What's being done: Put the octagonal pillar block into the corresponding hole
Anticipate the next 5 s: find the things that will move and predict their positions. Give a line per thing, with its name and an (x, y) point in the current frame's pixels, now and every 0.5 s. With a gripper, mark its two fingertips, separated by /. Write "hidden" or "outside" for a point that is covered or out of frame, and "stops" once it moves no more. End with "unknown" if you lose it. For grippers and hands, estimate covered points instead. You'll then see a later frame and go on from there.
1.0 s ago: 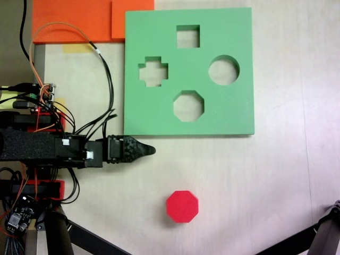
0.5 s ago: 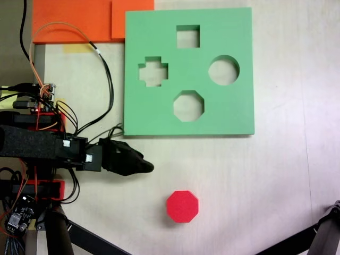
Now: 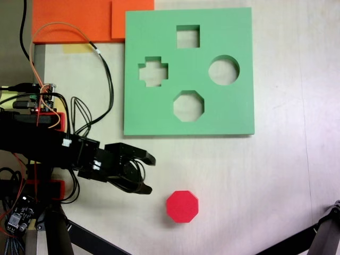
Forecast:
red octagonal pillar block: (182, 207) (182, 207) (182, 207) (182, 207) (181, 207) (182, 206) (182, 204) (182, 201) (178, 185) (185, 133) (188, 103)
gripper: (153, 187)/(155, 169) (165, 228)/(168, 192) (170, 234)/(171, 198) (177, 235)/(178, 199) (180, 229)/(184, 194) (177, 226)/(183, 192) (180, 220)/(185, 191) (177, 218)/(183, 189) (169, 204)/(173, 175) (183, 151)/(179, 121) (188, 119)/(184, 91)

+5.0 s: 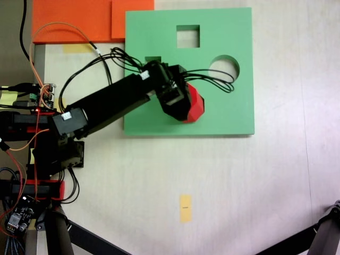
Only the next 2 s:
gripper: (188, 119)/(184, 91) (188, 115)/(186, 87) (187, 118)/(187, 91) (176, 123)/(166, 90) (170, 137)/(149, 137)

